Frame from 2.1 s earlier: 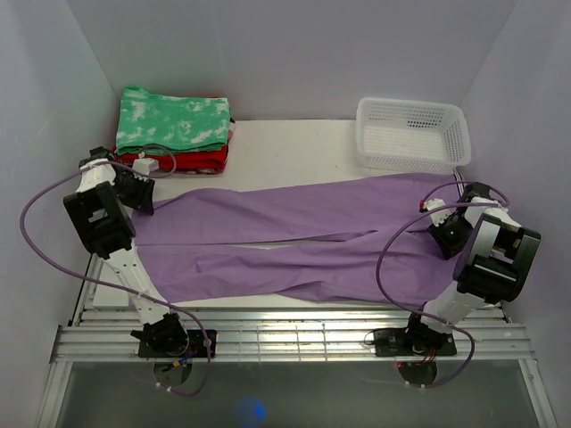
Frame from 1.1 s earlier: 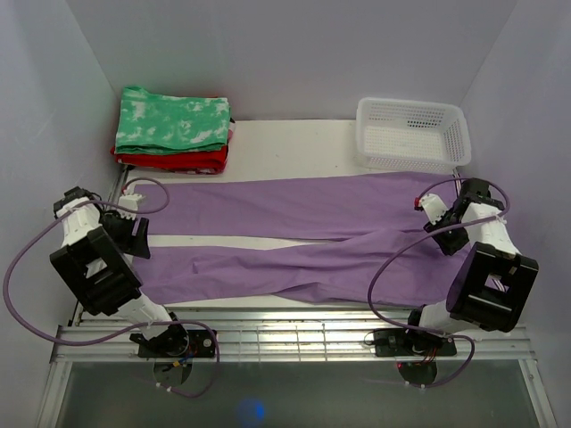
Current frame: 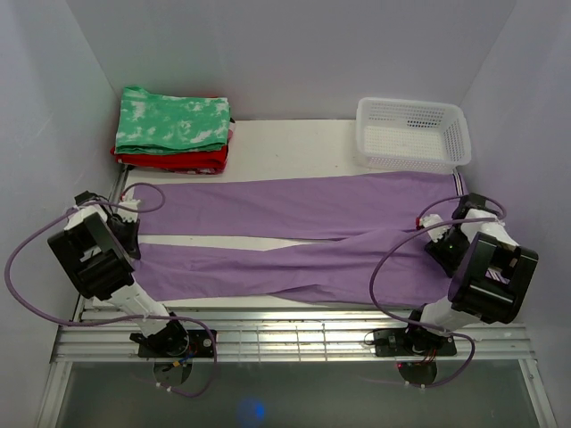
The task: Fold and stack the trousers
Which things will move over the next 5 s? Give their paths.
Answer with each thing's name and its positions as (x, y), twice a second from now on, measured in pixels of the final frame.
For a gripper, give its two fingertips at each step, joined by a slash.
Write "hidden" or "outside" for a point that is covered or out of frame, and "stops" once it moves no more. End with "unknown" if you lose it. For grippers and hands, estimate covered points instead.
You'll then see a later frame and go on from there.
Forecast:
robot's left gripper: (139, 256)/(139, 256) (111, 228)/(116, 229) (95, 255)/(120, 257) (105, 290)/(128, 289) (99, 290)/(124, 289) (97, 292)/(122, 291) (99, 292)/(121, 289) (103, 285)/(121, 281) (118, 275)/(118, 275) (102, 268)/(102, 268) (86, 264)/(86, 264)
robot's right gripper: (450, 276)/(461, 267) (467, 274)/(475, 268) (478, 292)/(497, 286) (465, 313)/(485, 311) (469, 295)/(488, 295) (472, 293)/(472, 293) (479, 288)/(479, 288) (479, 286)/(479, 286) (481, 285)/(481, 285) (483, 283)/(483, 283) (488, 274)/(488, 274)

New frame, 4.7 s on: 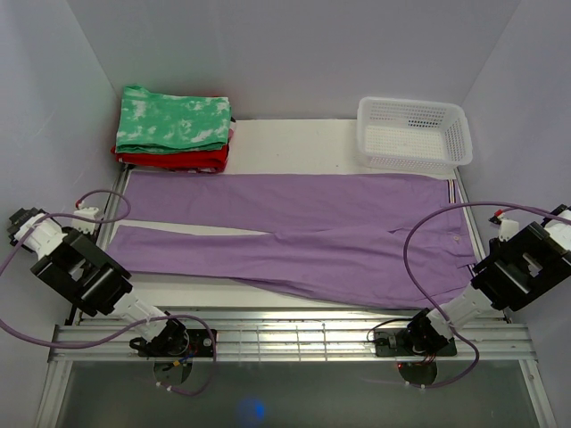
purple trousers: (309, 234) (306, 237) (303, 241) (302, 243) (302, 243) (302, 243) (302, 243) (302, 243) (302, 243) (302, 244) (302, 248)
robot's left gripper: (96, 267)/(96, 267) (85, 266)/(85, 266) (90, 289)/(100, 293) (98, 250)/(116, 259) (132, 245)/(146, 254) (114, 271)/(129, 285) (99, 275)/(114, 290) (84, 231)/(102, 241) (134, 201)/(150, 203) (141, 223)/(154, 225) (131, 232)/(145, 236)
robot's right gripper: (483, 283)/(483, 283) (489, 269)/(489, 269) (490, 292)/(505, 287) (475, 258)/(485, 253) (455, 252)/(460, 247) (472, 307)/(482, 291) (470, 312)/(475, 304) (493, 277)/(507, 256) (434, 224)/(443, 210) (428, 240)/(435, 232) (449, 239)/(458, 226)

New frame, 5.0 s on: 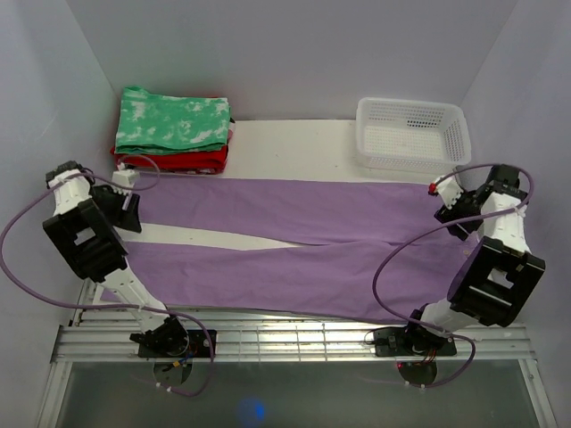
purple trousers: (302, 249) (302, 249) (301, 255) (300, 262) stops
robot's left gripper: (127, 224)/(142, 229) (147, 191)/(159, 194) (154, 218)/(163, 221) (128, 229)/(141, 234) (130, 201)/(140, 212) (135, 209)/(141, 222) (136, 211)/(142, 224) (137, 212)/(142, 225) (137, 212)/(142, 226) (137, 213)/(143, 227) (130, 197)/(136, 210)
robot's right gripper: (451, 233)/(462, 218) (431, 209)/(437, 203) (428, 229)/(432, 223) (436, 242)/(442, 230) (444, 218)/(455, 196) (441, 212)/(451, 190) (437, 212)/(446, 191) (435, 231)/(441, 214) (453, 198)/(463, 176) (429, 211)/(438, 190) (432, 209)/(432, 209)

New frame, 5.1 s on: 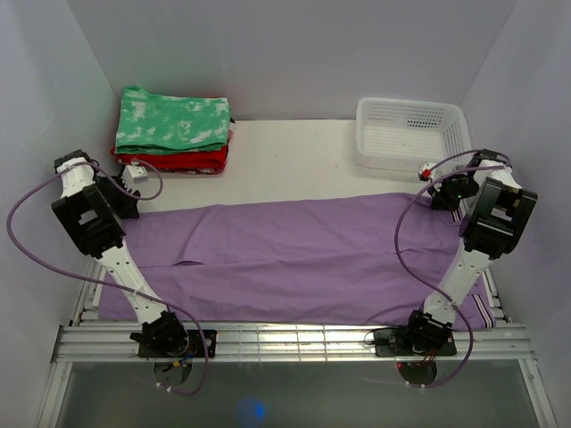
purple trousers: (302, 264) (302, 264) (303, 256) (307, 243) (316, 241) (317, 256) (317, 270) (314, 276) (310, 262) (309, 240) (309, 247)
robot's left gripper: (134, 203)/(139, 216) (139, 219)/(139, 219) (140, 196)/(140, 196) (138, 159)/(138, 159) (133, 177)/(133, 177) (120, 233)/(120, 233) (123, 300)/(123, 300) (134, 318)/(134, 318) (123, 279)/(123, 279) (126, 243)/(126, 243) (113, 244)/(113, 244)
robot's right gripper: (432, 209)/(432, 208) (435, 208)/(435, 208) (444, 191)/(444, 191) (449, 166)/(449, 166) (466, 157)/(466, 157) (480, 203)/(480, 203) (475, 262)/(475, 262) (468, 277)/(468, 277) (457, 266)/(457, 266) (456, 251)/(456, 251) (461, 250)/(461, 250)

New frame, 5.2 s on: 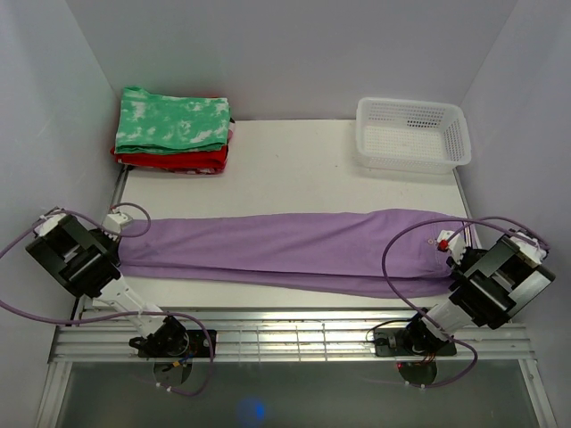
robot's left gripper: (119, 264)/(119, 264) (92, 223)/(110, 243) (165, 214)/(177, 231) (249, 242)/(251, 256) (283, 261)/(285, 277) (299, 268)/(301, 283) (301, 270)/(301, 270) (304, 264)/(304, 264) (291, 293)/(291, 293) (294, 279)/(294, 279) (275, 267)/(275, 268)
robot's right gripper: (453, 275)/(453, 275) (483, 259)/(497, 233) (424, 271)/(427, 244) (421, 271)/(423, 249) (416, 277)/(417, 260) (418, 266)/(418, 259) (418, 262)/(418, 261) (425, 233)/(425, 232) (415, 283)/(415, 283) (416, 272)/(416, 272) (441, 252)/(443, 232)

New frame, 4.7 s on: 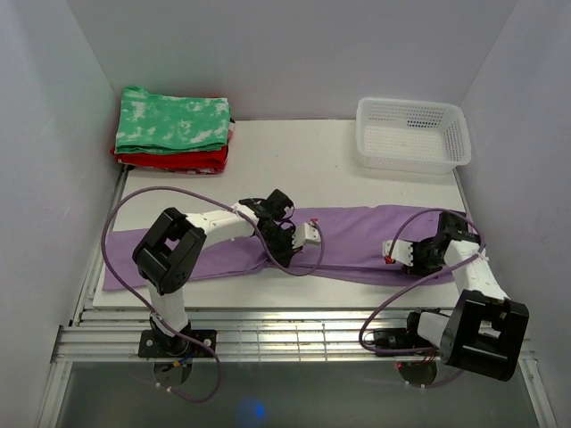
robot's left gripper: (287, 266)/(287, 266) (273, 267)/(273, 268) (273, 267)/(273, 269) (273, 267)/(273, 269) (270, 267)/(271, 270) (251, 225)/(256, 244) (166, 245)/(181, 249) (143, 238)/(158, 238) (154, 251)/(162, 251) (157, 242)/(167, 242) (158, 250)/(168, 249)
robot's right gripper: (418, 271)/(417, 257) (450, 258)/(452, 239) (449, 266)/(450, 253) (457, 240)/(457, 240) (451, 272)/(451, 272) (475, 268)/(477, 255) (444, 228)/(449, 203) (419, 270)/(422, 260) (419, 258)/(424, 239) (346, 253)/(347, 241) (311, 272)/(311, 261)

